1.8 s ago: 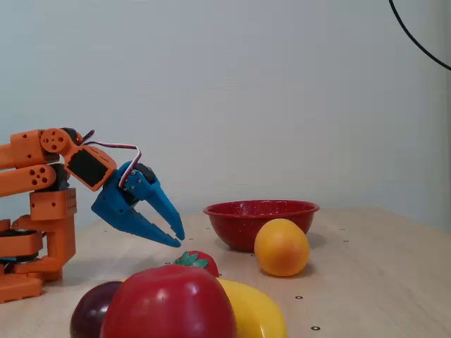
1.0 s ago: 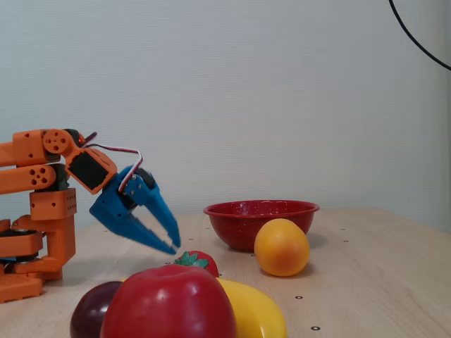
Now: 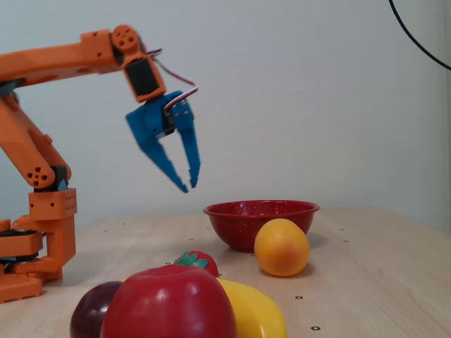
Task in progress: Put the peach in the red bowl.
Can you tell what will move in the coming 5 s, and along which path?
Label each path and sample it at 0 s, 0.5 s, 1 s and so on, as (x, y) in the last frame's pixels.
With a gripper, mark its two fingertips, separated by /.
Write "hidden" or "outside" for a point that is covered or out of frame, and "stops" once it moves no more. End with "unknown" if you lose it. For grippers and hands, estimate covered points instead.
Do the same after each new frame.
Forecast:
blue robot gripper: (187, 192)/(194, 187) (206, 210)/(269, 183) (220, 232)/(324, 182) (228, 256)/(341, 197) (238, 272)/(349, 214) (248, 273)/(352, 212) (251, 273)/(353, 212) (251, 273)/(355, 214) (252, 274)/(349, 225) (254, 274)/(339, 242) (256, 275)/(330, 259)

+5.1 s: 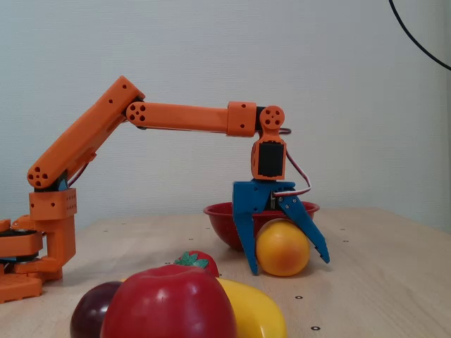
yellow-orange peach: (283, 247) (286, 247) (287, 247) (283, 247) (275, 212) (279, 106) (240, 132) (244, 199) (264, 221) (278, 222) (283, 222)
blue robot gripper: (256, 275)/(328, 262) (259, 270)/(326, 258) (259, 268)/(325, 257) (255, 266)/(319, 258) (248, 231)/(311, 220) (264, 135)/(317, 95) (228, 156)/(268, 125) (227, 215)/(271, 199) (239, 218)/(290, 194) (239, 160)/(257, 149) (228, 161)/(233, 154)

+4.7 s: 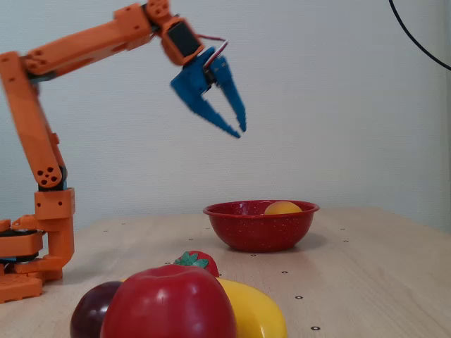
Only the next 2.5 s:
blue robot gripper: (239, 137)/(245, 131) (220, 176)/(225, 170) (202, 215)/(205, 208) (187, 242)/(190, 235) (180, 245)/(183, 239) (179, 246)/(183, 239)

